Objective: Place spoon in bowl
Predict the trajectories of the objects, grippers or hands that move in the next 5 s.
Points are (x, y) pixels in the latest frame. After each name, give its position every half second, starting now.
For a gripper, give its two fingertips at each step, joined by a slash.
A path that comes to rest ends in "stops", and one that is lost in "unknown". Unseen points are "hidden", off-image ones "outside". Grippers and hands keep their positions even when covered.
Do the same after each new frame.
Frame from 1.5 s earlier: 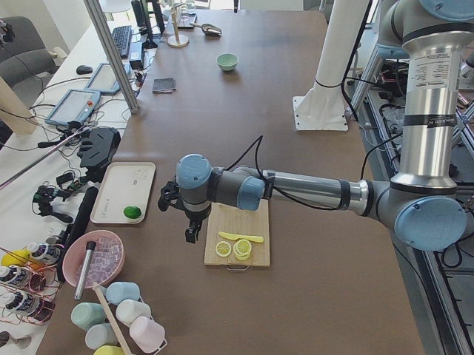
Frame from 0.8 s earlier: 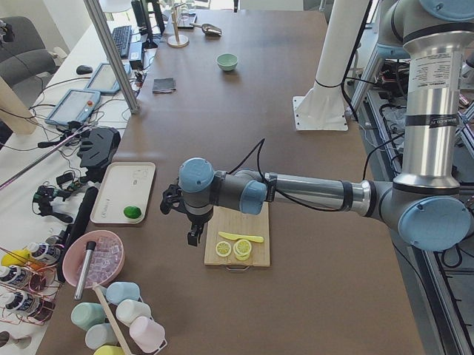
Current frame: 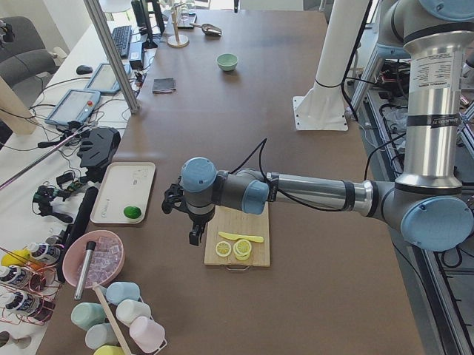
light green bowl: (227, 62) (227, 62) (227, 62) (227, 62) (227, 62) (227, 62) (231, 69) (235, 79) (240, 89) (247, 98) (256, 106)
left gripper: (194, 246)/(196, 240) (195, 236)/(197, 231) (196, 227)/(198, 222) (198, 219)/(200, 214) (203, 213)/(205, 209) (209, 210)/(211, 206) (214, 210)/(215, 205) (218, 208)/(219, 203) (221, 206)/(222, 201) stops
right gripper: (236, 13)/(236, 11) (234, 19)/(234, 18) (232, 26)/(232, 24) (231, 35)/(231, 32) (229, 48)/(229, 46) (228, 59)/(228, 57) (232, 66)/(232, 64) (237, 76)/(237, 73) (242, 85)/(242, 83) (249, 93)/(249, 91) (257, 101)/(257, 99)

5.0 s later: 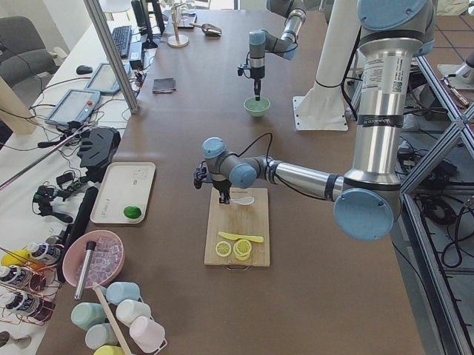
white spoon: (238, 201) (236, 196) (234, 180) (233, 142) (242, 120) (249, 106) (251, 108) stops
left gripper: (224, 204)/(224, 201) (222, 199)/(222, 196) (221, 183)/(221, 180) (222, 146)/(222, 143) (232, 124)/(232, 122) (239, 110)/(239, 108) (233, 114)/(233, 112) (226, 119)/(226, 116) (211, 163)/(207, 160) (196, 207)/(188, 204) (190, 238)/(181, 234)
right gripper: (258, 101)/(258, 99) (255, 94)/(255, 92) (252, 83)/(252, 81) (246, 64)/(246, 62) (245, 56)/(245, 54) (244, 50)/(244, 47) (244, 43)/(244, 41) (244, 37)/(244, 35) (242, 31)/(242, 29) (240, 26)/(240, 24) (238, 22)/(238, 19)

